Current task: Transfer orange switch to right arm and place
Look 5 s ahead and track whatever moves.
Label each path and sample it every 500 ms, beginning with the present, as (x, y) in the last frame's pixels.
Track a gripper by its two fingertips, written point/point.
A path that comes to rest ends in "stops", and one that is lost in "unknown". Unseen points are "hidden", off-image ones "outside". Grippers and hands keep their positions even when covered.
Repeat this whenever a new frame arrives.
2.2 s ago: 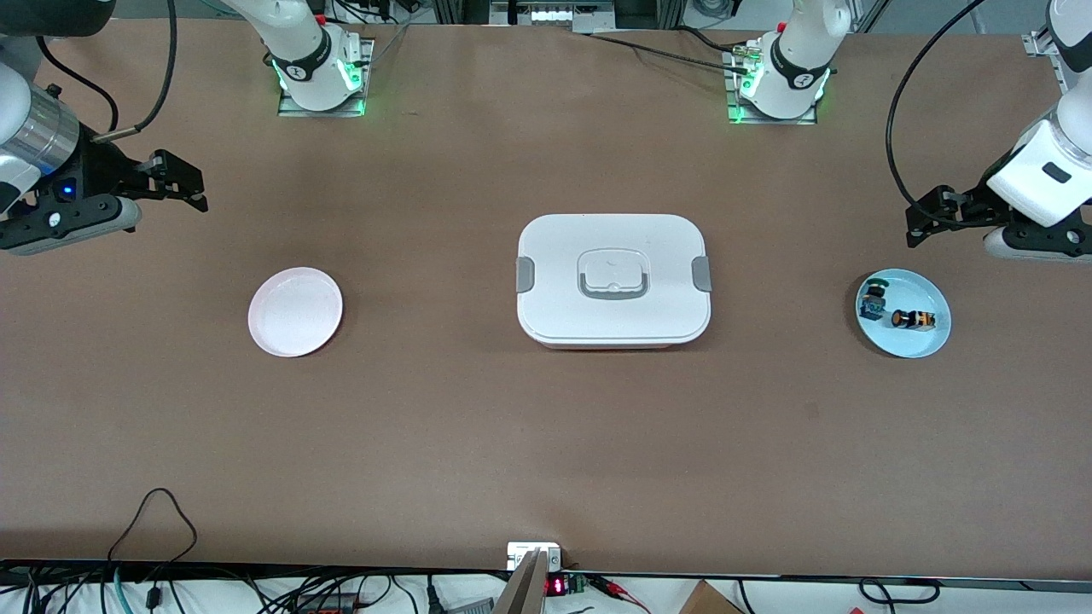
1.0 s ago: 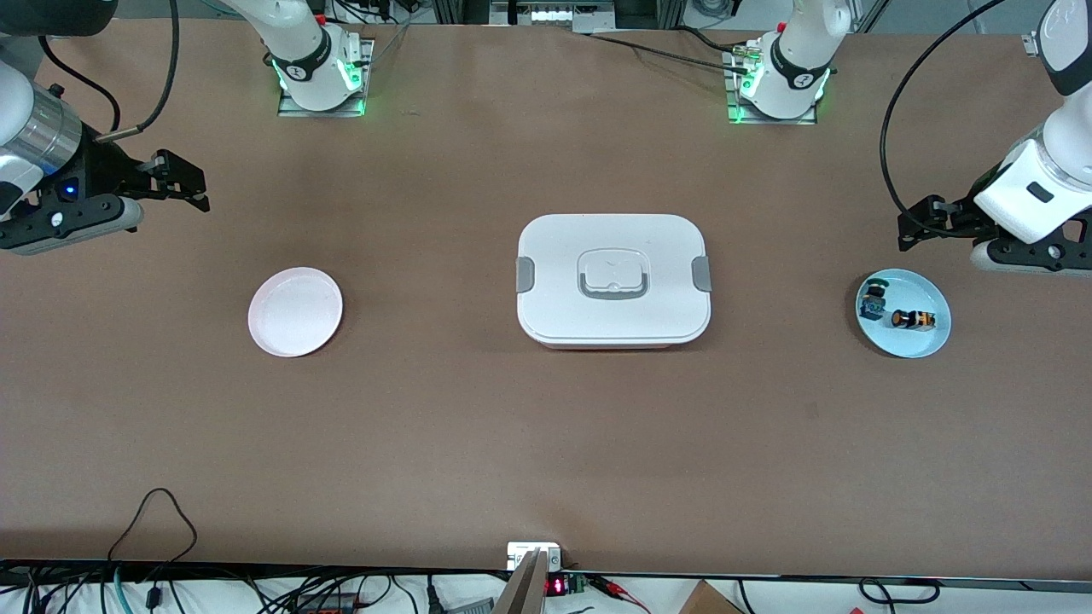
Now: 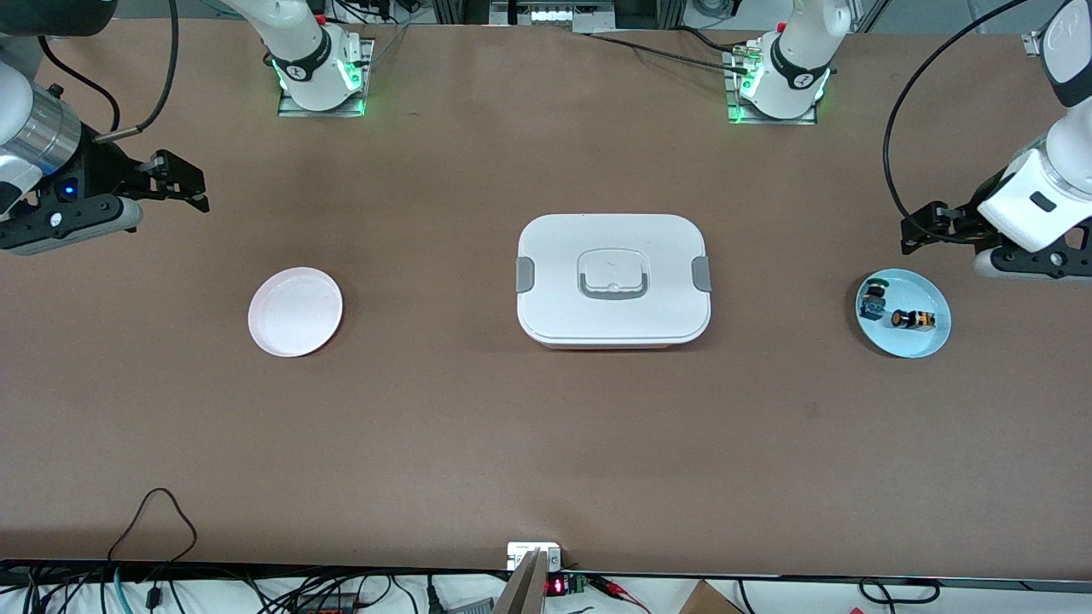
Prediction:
orange switch: (913, 319) (913, 319) (913, 319) (913, 319) (913, 319) (913, 319) (913, 319) (915, 320) (930, 324) (897, 305) (805, 284)
robot's left gripper: (905, 249)/(973, 252) (943, 261)/(1007, 263) (931, 279)/(987, 280) (921, 315)/(972, 319) (906, 321)/(952, 324) (887, 320)/(931, 323) (889, 317)/(933, 321) (897, 319)/(930, 321) (918, 330)/(955, 336) (878, 298)/(912, 310) (804, 270)/(819, 300)
robot's right gripper: (135, 223)/(202, 205) (135, 223)/(202, 205) (136, 223)/(203, 205) (136, 223)/(202, 205) (139, 224)/(205, 205) (142, 224)/(208, 205) (142, 224)/(208, 205) (142, 224)/(208, 205) (142, 224)/(208, 205) (135, 225)/(201, 207) (100, 225)/(171, 210)

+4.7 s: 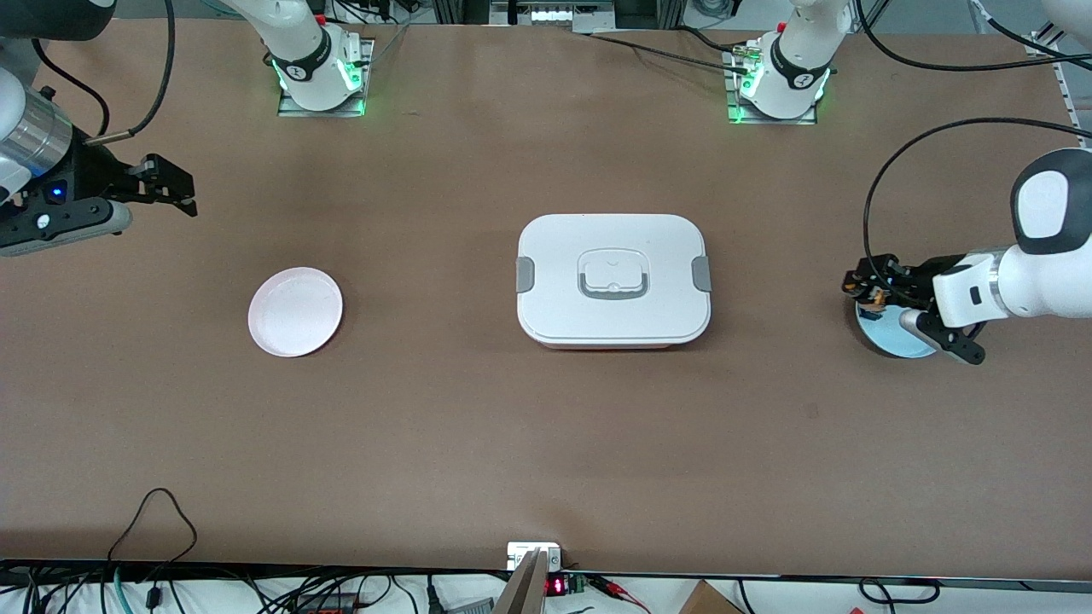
orange switch: (860, 287) (757, 281) (653, 275) (557, 260) (510, 243) (486, 234) (487, 234) (488, 236) (488, 237) (462, 243) (405, 252)
robot's left gripper: (847, 279)/(876, 298) (762, 265)/(764, 304) (652, 247)/(645, 295) (532, 229)/(529, 276) (479, 208)/(476, 253) (480, 211)/(478, 257) (479, 211)/(478, 257) (481, 214)/(480, 260) (481, 214)/(480, 260) (489, 211)/(489, 272) (565, 220)/(557, 282)
robot's right gripper: (122, 226)/(190, 209) (110, 224)/(180, 208) (250, 207)/(291, 179) (380, 224)/(395, 199) (448, 233)/(451, 204) (456, 242)/(453, 211) (493, 236)/(492, 206) (497, 237)/(497, 216) (500, 233)/(500, 222) (477, 245)/(476, 234) (420, 247)/(421, 237)

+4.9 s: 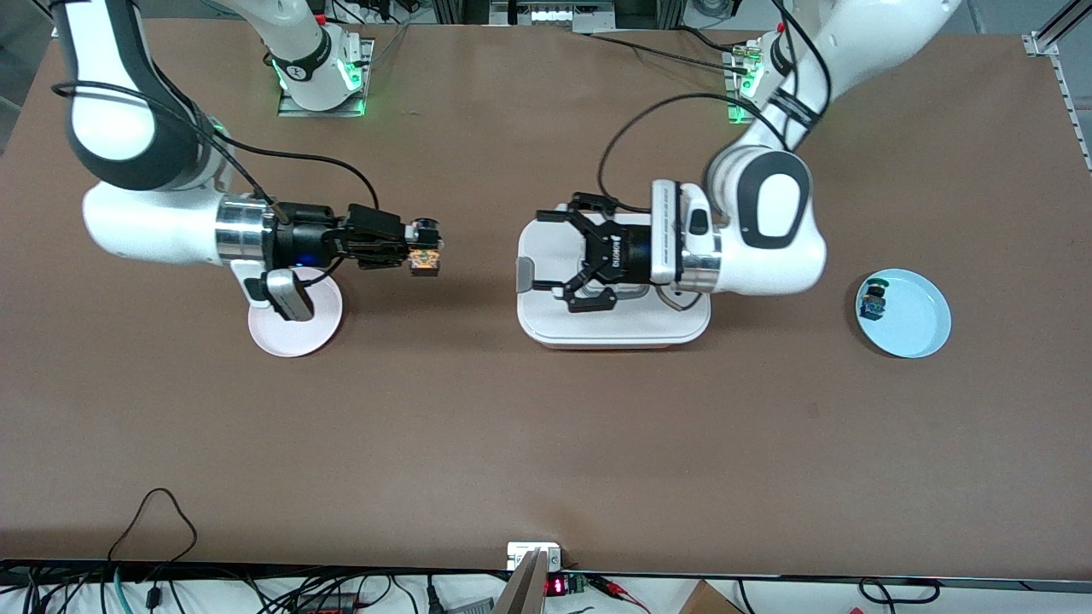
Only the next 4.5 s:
orange switch: (425, 249) (344, 263) (286, 276) (296, 288) (306, 299) (311, 305) stops
robot's left gripper: (535, 218)/(531, 282) (639, 222)/(625, 282) (715, 207)/(715, 261) (808, 218)/(846, 261) (888, 227)/(961, 241) (922, 217)/(997, 223) stops
robot's right gripper: (437, 248)/(438, 238) (351, 256)/(360, 247) (263, 276)/(280, 271) (288, 298)/(304, 295) (297, 302)/(313, 299) (300, 307)/(315, 305) (275, 311)/(318, 305) (218, 278)/(271, 269) (127, 204)/(195, 194) (103, 198)/(172, 191)

